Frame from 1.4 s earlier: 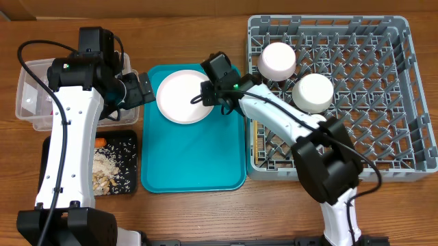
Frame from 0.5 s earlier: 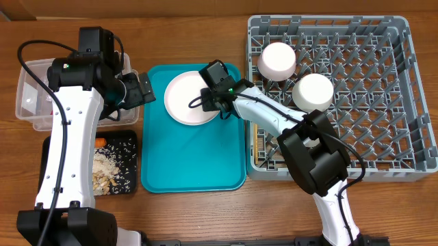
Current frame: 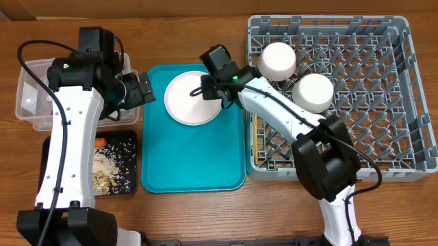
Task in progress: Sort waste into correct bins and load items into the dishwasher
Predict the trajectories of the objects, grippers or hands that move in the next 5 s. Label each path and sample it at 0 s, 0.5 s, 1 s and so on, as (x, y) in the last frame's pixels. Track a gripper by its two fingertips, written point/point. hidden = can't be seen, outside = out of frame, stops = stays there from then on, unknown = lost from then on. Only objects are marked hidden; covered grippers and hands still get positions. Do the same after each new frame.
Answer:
white round plate: (193, 98) (193, 98) (193, 98) (193, 98) (193, 98) (193, 99) (192, 102) (197, 94) (202, 83) (247, 79) (285, 87)
robot's right gripper: (207, 88)/(220, 86) (220, 91)/(233, 89) (220, 93)/(233, 92) (220, 96)/(231, 95) (220, 98)/(229, 97) (220, 100)/(228, 99) (222, 100)/(223, 100) (220, 101)/(220, 101) (223, 81)/(223, 81) (295, 63)/(295, 63) (325, 80)/(325, 79)

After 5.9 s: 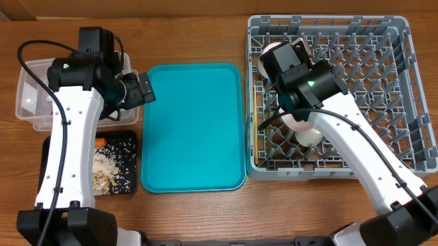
robot's right gripper: (325, 78)/(325, 78) (321, 78)/(321, 78) (309, 85)/(326, 75) (303, 80)/(342, 64) (285, 85)/(324, 68) (283, 86)/(322, 69) (293, 84)/(337, 68) (335, 103)/(390, 93) (310, 124)/(351, 115) (309, 138)/(344, 131) (300, 144)/(333, 137)

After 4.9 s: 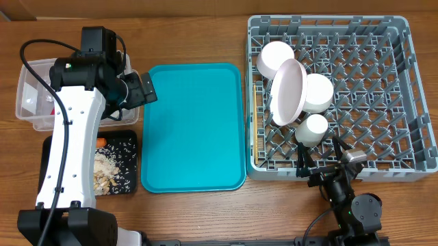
robot's left gripper: (118, 109)/(152, 96) (118, 109)/(152, 96) (118, 109)/(152, 96) (118, 109)/(152, 96) (108, 107)/(146, 93) (92, 127)/(134, 112) (114, 166)/(150, 154) (128, 143)/(160, 137) (134, 150)/(164, 146) (130, 147)/(162, 145) (125, 143)/(161, 145)

